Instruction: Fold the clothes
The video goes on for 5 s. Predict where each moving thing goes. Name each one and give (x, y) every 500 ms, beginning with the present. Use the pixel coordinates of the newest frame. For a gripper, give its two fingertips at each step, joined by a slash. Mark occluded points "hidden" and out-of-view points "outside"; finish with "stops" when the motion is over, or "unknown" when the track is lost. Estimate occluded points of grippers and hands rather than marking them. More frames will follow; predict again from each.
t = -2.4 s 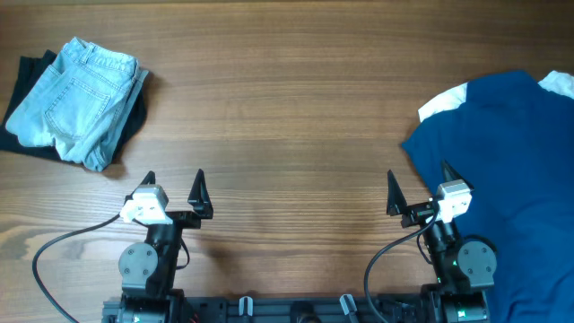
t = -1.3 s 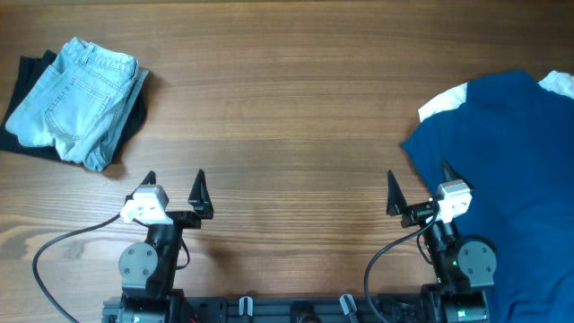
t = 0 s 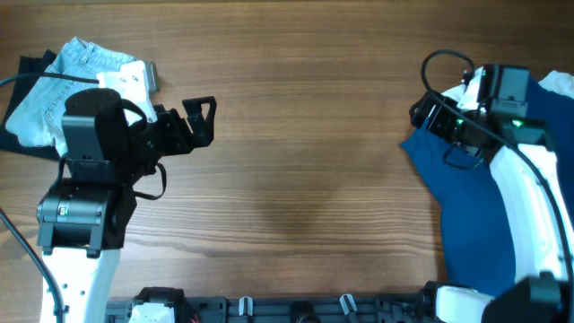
blue t-shirt: (511, 190) (511, 190) (512, 189) (510, 190) (503, 188) (505, 170) (309, 184) (306, 179) (306, 179) (291, 175) (270, 168)
robot's left gripper: (165, 108)/(212, 101) (172, 117)/(217, 109) (173, 117)/(217, 109) (172, 117)/(217, 109) (172, 113)/(217, 104) (171, 111)/(216, 103) (77, 103)/(133, 84) (197, 80)/(237, 79) (253, 100)/(271, 104) (203, 92)/(214, 92) (140, 92)/(140, 92)
robot's right gripper: (412, 110)/(450, 130) (415, 130)/(438, 142) (439, 136)/(440, 136) (462, 134)/(462, 134) (472, 88)/(472, 88) (459, 42)/(459, 42) (192, 137)/(220, 118) (346, 73)/(380, 76) (354, 93)/(378, 96) (363, 104)/(379, 107) (369, 115)/(383, 118)

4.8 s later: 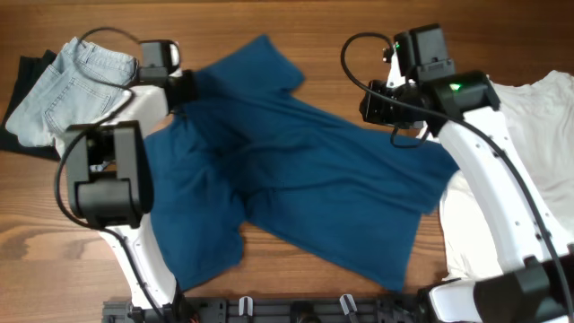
blue t-shirt: (278, 170) (258, 165) (258, 165) (258, 165) (260, 163) (264, 157) (266, 153) (266, 153) (265, 150) (264, 146) (283, 130)
white garment: (511, 197) (510, 197) (511, 197) (521, 204) stops
robot's left gripper: (182, 87)/(182, 87) (130, 82)/(137, 78) (117, 48)/(138, 38) (126, 54)/(158, 41) (125, 58)/(161, 44) (124, 58)/(162, 44) (125, 64)/(163, 49) (125, 64)/(163, 50) (126, 67)/(164, 53) (126, 68)/(164, 53) (126, 74)/(167, 60)
robot's right gripper: (365, 109)/(380, 112) (422, 125)/(429, 129) (451, 135)/(452, 135) (457, 107)/(472, 119) (409, 127)/(409, 128) (422, 74)/(438, 81) (413, 90)/(434, 99) outside (409, 66)/(427, 78) (405, 45)/(405, 45) (446, 16)/(455, 42)

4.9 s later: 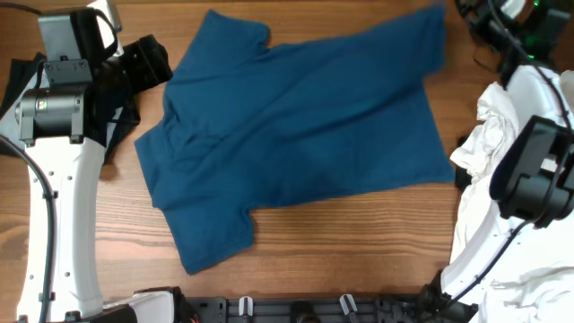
robot's left gripper: (126, 69)/(165, 54) (122, 84)/(167, 70) (131, 91)/(175, 78) (130, 86)/(175, 73) (143, 135)/(175, 123) (165, 114)/(170, 112) (141, 75)/(147, 73) (128, 108)/(157, 96) (115, 175)/(136, 160) (149, 220)/(170, 200) (164, 225)/(164, 225)
robot's right gripper: outside/(460, 15) (424, 84)/(452, 107) (417, 174)/(423, 178) (451, 197)/(451, 198) (430, 156)/(448, 169) (429, 149)/(445, 160) (431, 135)/(448, 147) (391, 175)/(411, 187) (403, 201)/(412, 208) (406, 181)/(422, 196) (406, 181)/(424, 196)

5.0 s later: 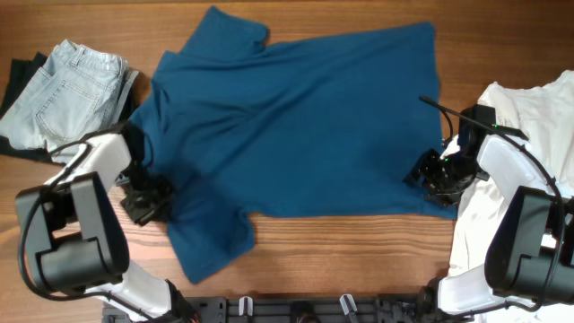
blue t-shirt: (285, 135) (268, 151) (273, 154) (283, 156) (286, 156) stops
robot's left gripper: (168, 220)/(169, 220) (134, 225)/(134, 225) (131, 229)/(142, 218) (125, 212)/(140, 196) (189, 84)/(194, 83) (195, 78)/(206, 75) (198, 74)/(198, 74) (176, 39)/(181, 37) (90, 107)/(119, 88) (133, 205)/(161, 183) (153, 229)/(162, 223)
robot's right gripper: (406, 181)/(424, 196) (404, 195)/(424, 213) (435, 222)/(435, 222) (453, 173)/(471, 196) (410, 95)/(411, 95) (426, 106)/(426, 106) (449, 88)/(451, 91) (425, 123)/(434, 129) (411, 144)/(426, 153) (407, 149)/(424, 160) (406, 151)/(425, 163)

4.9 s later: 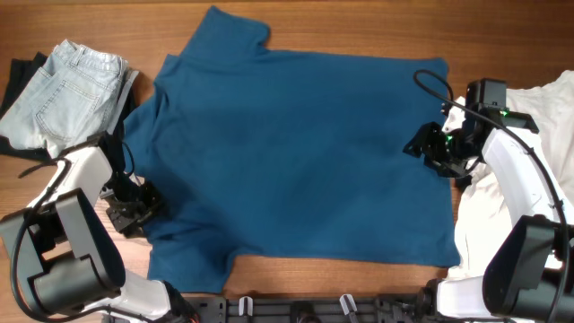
blue t-shirt: (288, 157) (288, 157) (283, 153) (278, 148) (274, 144) (275, 140) (280, 124) stops
robot's left gripper: (148, 233)/(167, 220) (152, 213)/(152, 213) (147, 212)/(155, 206) (146, 215)/(160, 204) (150, 228)/(180, 203) (160, 191)/(160, 191) (148, 161)/(166, 145) (154, 207)/(170, 197) (157, 185)/(157, 185) (151, 204)/(166, 192) (156, 195)/(156, 195)
robot's right gripper: (406, 150)/(425, 162) (432, 188)/(449, 206) (419, 237)/(427, 249) (425, 196)/(426, 196) (408, 167)/(408, 167) (421, 202)/(421, 202) (415, 176)/(429, 192) (412, 197)/(431, 216) stops

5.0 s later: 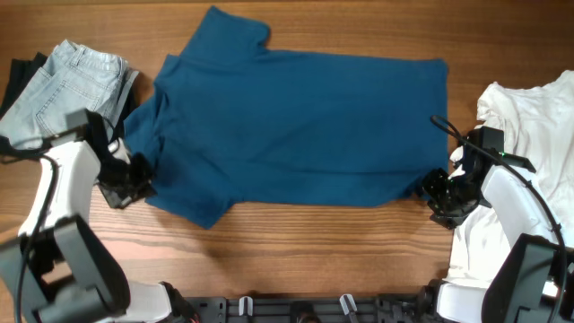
robot's left gripper: (156, 195)/(156, 195) (146, 201)/(164, 188) (157, 199)/(157, 199) (143, 187)/(143, 187) (142, 185)/(142, 185) (141, 184)/(142, 184) (121, 161)/(121, 161) (130, 176)/(130, 176) (146, 136)/(146, 136) (146, 116)/(146, 116) (141, 140)/(162, 127)
robot's right gripper: (412, 197)/(431, 216) (412, 197)/(431, 217) (412, 197)/(431, 217) (404, 186)/(422, 203) (430, 195)/(440, 208) (434, 203)/(434, 204) (450, 166)/(450, 167) (445, 198)/(445, 198) (456, 149)/(457, 150) (453, 132)/(453, 133) (447, 132)/(459, 149)

